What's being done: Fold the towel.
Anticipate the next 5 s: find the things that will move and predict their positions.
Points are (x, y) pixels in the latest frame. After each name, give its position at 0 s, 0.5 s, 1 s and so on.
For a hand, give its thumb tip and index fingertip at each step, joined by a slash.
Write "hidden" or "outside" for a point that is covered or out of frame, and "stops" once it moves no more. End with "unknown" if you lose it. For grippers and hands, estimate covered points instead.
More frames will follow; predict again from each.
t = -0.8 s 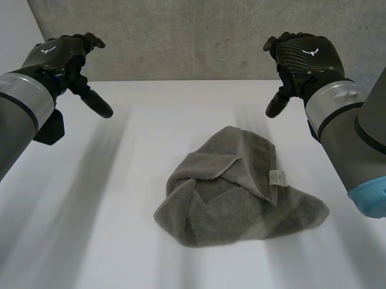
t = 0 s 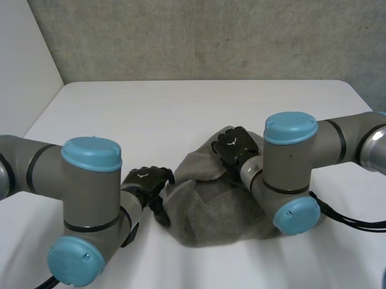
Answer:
gray towel: (234, 194) (216, 132) (197, 70) (190, 78) (191, 133) (190, 145) (191, 144) (191, 145) stops
left hand: (167, 225)/(173, 182) (150, 137)/(152, 107) (134, 49)/(132, 31) (124, 69)/(124, 50) (118, 162)/(125, 132) (118, 186)/(127, 154) (124, 182)/(134, 152) (108, 171)/(117, 146) (91, 162)/(98, 141) stops
right hand: (232, 174)/(215, 150) (240, 112)/(227, 91) (247, 50)/(239, 33) (251, 76)/(243, 58) (254, 161)/(242, 141) (270, 176)/(258, 152) (271, 172)/(261, 153) (265, 186)/(258, 165) (258, 203)/(251, 180) (245, 214)/(235, 193) (243, 206)/(230, 186)

